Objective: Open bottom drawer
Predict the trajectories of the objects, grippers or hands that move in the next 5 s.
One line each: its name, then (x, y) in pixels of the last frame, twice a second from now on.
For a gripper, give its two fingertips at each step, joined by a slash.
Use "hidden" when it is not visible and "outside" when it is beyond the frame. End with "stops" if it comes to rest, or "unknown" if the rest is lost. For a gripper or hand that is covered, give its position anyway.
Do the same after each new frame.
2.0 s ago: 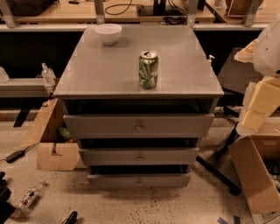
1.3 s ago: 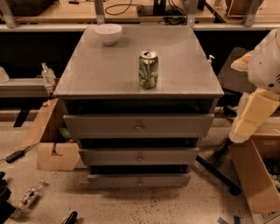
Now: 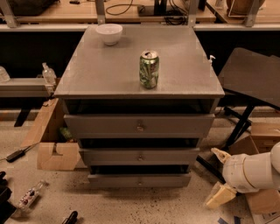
white robot gripper with yellow fingers: (212, 149)/(207, 206) (212, 144)/(202, 194) (207, 150)/(199, 199) (201, 159)/(195, 205) (195, 165)/(194, 208) (193, 165)/(193, 206) (191, 166)/(193, 205) (189, 168)/(191, 208) (178, 173)/(183, 212) (169, 176)/(175, 213) (165, 173)/(170, 205)

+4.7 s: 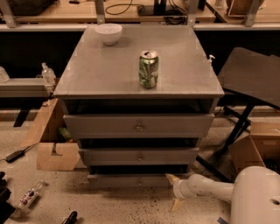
white robot gripper with yellow fingers: (166, 175)/(172, 211) (164, 173)/(169, 202) (166, 173)/(170, 199) (170, 174)/(173, 199) stops

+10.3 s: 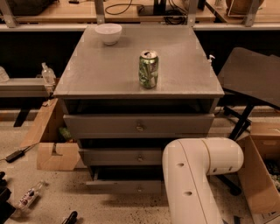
grey wooden drawer with knob: (139, 181) (139, 181) (139, 181) (139, 182) (139, 183) (139, 184) (139, 185) (139, 186) stops
white robot gripper with yellow fingers: (167, 178)/(171, 203) (167, 178)/(171, 203) (167, 178)/(171, 203) (164, 179)/(169, 203) (161, 180)/(167, 202) (160, 181)/(165, 202) (160, 183)/(166, 203) (160, 185)/(166, 205) (160, 186)/(166, 206) stops

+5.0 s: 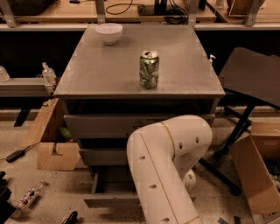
white robot gripper with yellow fingers: (161, 187)/(167, 207) (161, 188)/(167, 208) (161, 188)/(167, 208) (161, 188)/(167, 208) (161, 188)/(167, 208) (162, 186)/(168, 206) (164, 183)/(170, 205) (165, 178)/(171, 201) (170, 178)/(175, 202) (176, 182)/(182, 207) (175, 182)/(180, 208)

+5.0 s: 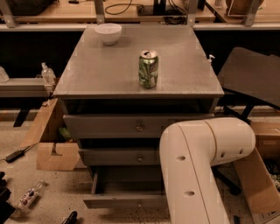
grey wooden drawer with knob: (139, 188) (139, 188) (139, 188) (139, 189) (139, 190) (139, 191) (139, 192) (139, 192) (139, 193) (139, 197) (139, 198)
white robot gripper with yellow fingers: (175, 182)/(180, 208) (170, 187)/(176, 211) (168, 189)/(174, 213) (168, 192)/(173, 216) (168, 195)/(174, 218) (168, 196)/(174, 219) (168, 197)/(174, 220) (168, 197)/(174, 220) (168, 199)/(174, 221) (169, 206)/(175, 222) (169, 208)/(175, 222)

